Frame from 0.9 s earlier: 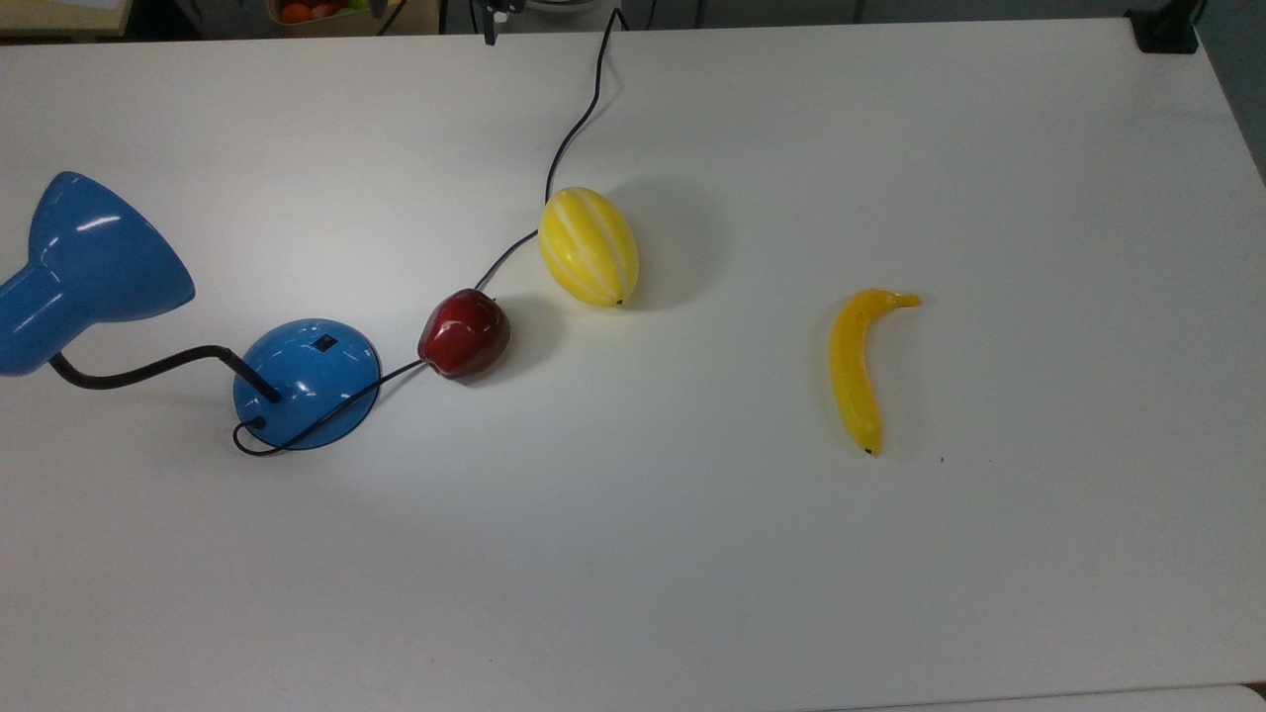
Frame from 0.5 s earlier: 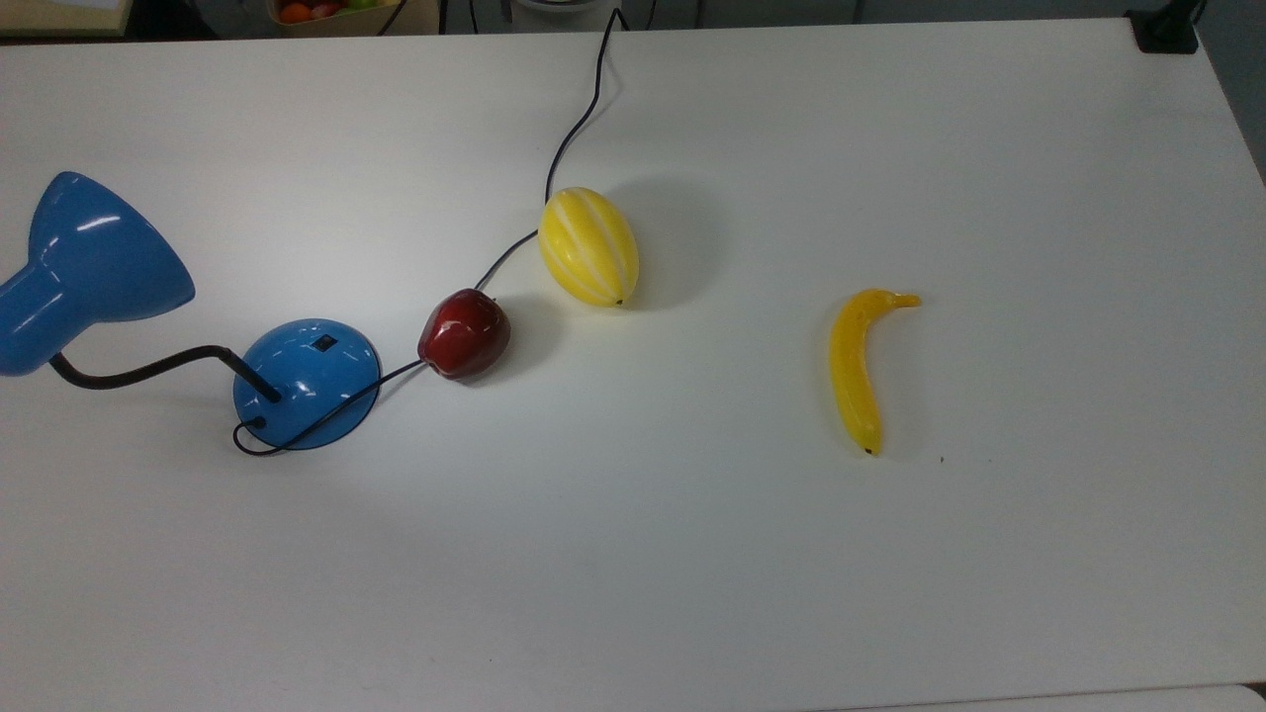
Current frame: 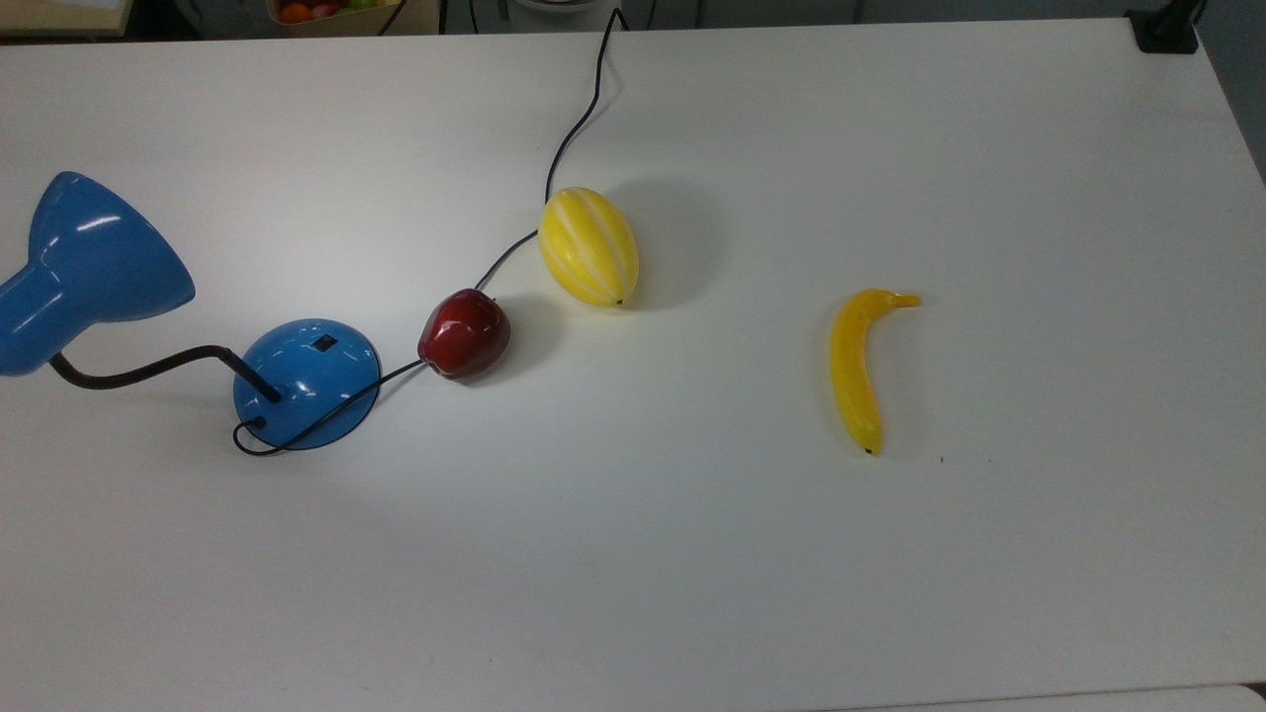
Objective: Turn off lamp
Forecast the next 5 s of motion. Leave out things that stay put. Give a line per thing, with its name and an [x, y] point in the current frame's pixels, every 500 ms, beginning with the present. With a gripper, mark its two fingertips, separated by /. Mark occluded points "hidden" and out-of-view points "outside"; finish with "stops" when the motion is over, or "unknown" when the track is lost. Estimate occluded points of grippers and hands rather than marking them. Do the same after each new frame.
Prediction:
gripper: outside/[499, 10] [376, 18]/[474, 40] [381, 68]/[397, 72] [374, 155]/[374, 155] [324, 237]/[324, 237] [307, 303]/[308, 304] [313, 311]/[314, 311] [331, 327]/[332, 328] stops

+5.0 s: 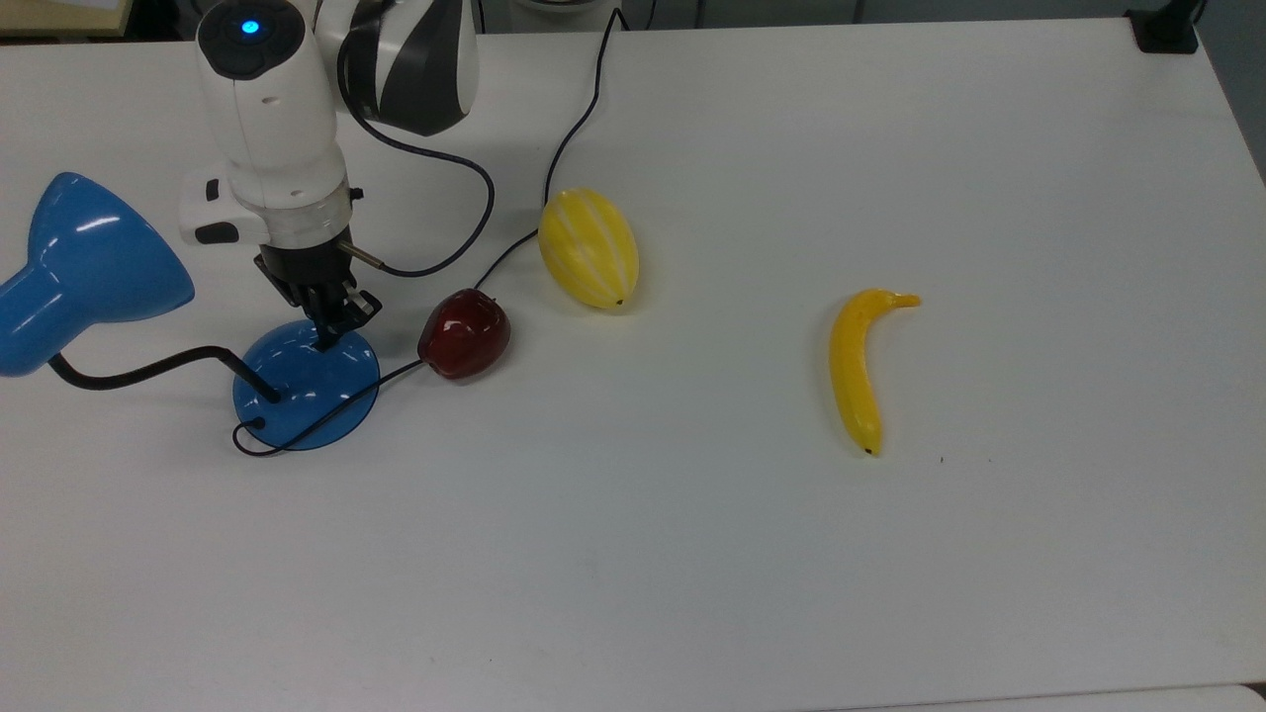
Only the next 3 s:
gripper: [333, 337]/[334, 337] [336, 335]/[337, 336] [336, 335]/[337, 336] [370, 295]/[371, 296] [491, 171]/[493, 171] [489, 33]/[531, 35] [437, 24]/[538, 27]

